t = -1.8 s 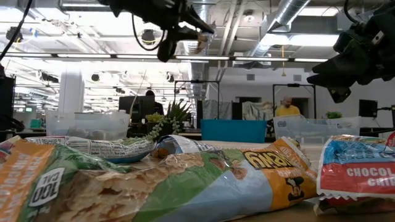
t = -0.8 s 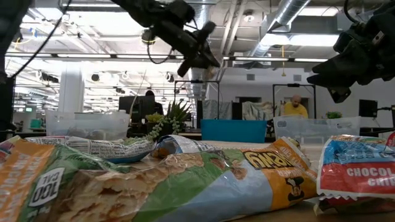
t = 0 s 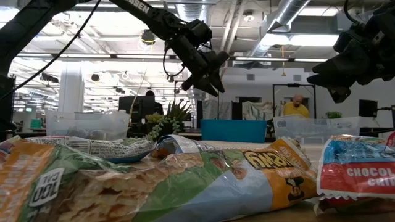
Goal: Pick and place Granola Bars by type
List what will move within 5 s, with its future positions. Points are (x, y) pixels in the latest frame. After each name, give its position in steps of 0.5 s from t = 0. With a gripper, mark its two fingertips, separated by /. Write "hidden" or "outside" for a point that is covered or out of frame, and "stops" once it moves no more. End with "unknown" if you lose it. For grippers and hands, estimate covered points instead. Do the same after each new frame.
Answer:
orange and light blue granola bar: (186, 148) (186, 148) (186, 148) (186, 148) (186, 148) (186, 148) (186, 148) (196, 149) (189, 149) (208, 123) (233, 55)
blue and red granola bar with barcode: (80, 150) (80, 150) (80, 150) (80, 150) (80, 150) (80, 150) (80, 150) (79, 150) (67, 152) (59, 154) (58, 154)
robot's left gripper: (217, 95)/(223, 92) (234, 76)/(238, 70) (226, 50)/(228, 41) (178, 42)/(168, 31) (172, 66)/(148, 62) (182, 97)/(152, 103) (193, 127)/(166, 136) (198, 153)/(173, 164) (192, 157)/(182, 162) (209, 139)/(205, 141) (235, 60)/(236, 60)

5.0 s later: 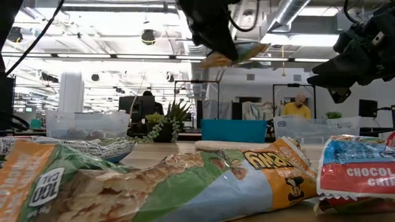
orange and light blue granola bar: (233, 55) (224, 59) (222, 76) hidden hidden hidden hidden hidden hidden hidden hidden
robot's left gripper: (235, 60)/(236, 60) (222, 62)/(224, 62) (222, 78)/(223, 77) (224, 84)/(229, 82) (245, 75)/(250, 70) (244, 68)/(247, 58) (211, 24)/(205, 8) outside outside (190, 23)/outside (193, 131)/(228, 79)

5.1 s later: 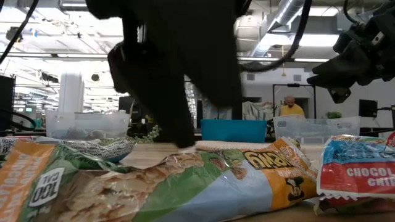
orange, green and blue Chewy granola bar: (162, 187) (162, 187) (161, 184) (189, 149) (215, 139) (226, 170) (226, 171) (226, 169) stops
robot's left gripper: (192, 139)/(229, 94) (200, 191)/(265, 171) (197, 204)/(224, 205) (210, 183)/(222, 181) (249, 67)/(271, 41) (239, 45)/(257, 20) (219, 35)/(233, 4) (229, 92)/(252, 59) (240, 138)/(264, 125) (236, 136)/(259, 122) (225, 179)/(245, 178)

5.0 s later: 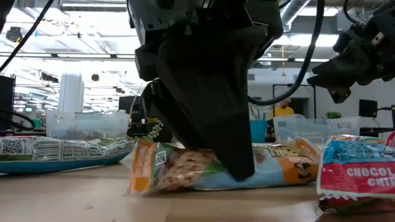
orange, green and blue Chewy granola bar: (226, 166) (238, 166) (255, 135) (251, 58) (238, 36) (221, 57) (216, 79) (219, 87) hidden hidden hidden
red and blue chocolate chip granola bar: (365, 175) (372, 177) (381, 180) (377, 180) stops
robot's left gripper: (225, 179)/(245, 178) (227, 179)/(238, 178) (260, 132)/(269, 127) (254, 43)/(259, 39) (231, 38)/(234, 36) (215, 63)/(217, 62) (214, 83)/(215, 82) (218, 87)/(219, 87) (218, 85)/(223, 83) (230, 75)/(235, 70) (198, 61)/(202, 54)

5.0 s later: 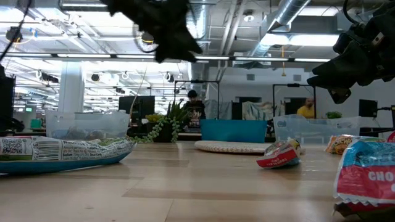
robot's left gripper: (198, 61)/(202, 54) (144, 65)/(147, 52) (94, 86)/(102, 71) (54, 122)/(63, 107) (64, 139)/(80, 111) (73, 162)/(91, 138) (70, 163)/(82, 153) (70, 162)/(76, 157) (68, 163)/(75, 157) (94, 153)/(102, 146) (80, 154)/(87, 148)
robot's right gripper: (313, 75)/(308, 82) (313, 75)/(308, 82) (313, 75)/(308, 82) (313, 75)/(308, 82) (313, 75)/(308, 82) (313, 74)/(308, 82) (313, 74)/(308, 82) (313, 75)/(308, 82) (311, 68)/(306, 76) (301, 46)/(300, 58) (297, 68)/(298, 80)

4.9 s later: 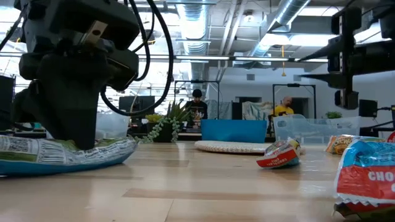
blue and red granola bar with barcode: (60, 155) (59, 155) (67, 140) (94, 115) (150, 76) (206, 37) (188, 41) (184, 39) (180, 39) (189, 59) (226, 91)
robot's left gripper: (82, 154)/(88, 147) (78, 155)/(84, 149) (83, 152)/(83, 152) (153, 90)/(154, 89) (202, 48)/(202, 47) (206, 42)/(207, 41) (197, 41)/(198, 40) (196, 42)/(196, 41) (194, 41)/(195, 40) (184, 59)/(190, 49) (180, 66)/(190, 51)
robot's right gripper: (298, 64)/(299, 76) (295, 72)/(297, 84) (286, 74)/(290, 87) (260, 66)/(264, 81) (202, 27)/(205, 59) (195, 26)/(197, 46) (196, 32)/(198, 51) (198, 40)/(200, 58) (198, 44)/(199, 54) (201, 51)/(202, 57) (227, 87)/(229, 91)

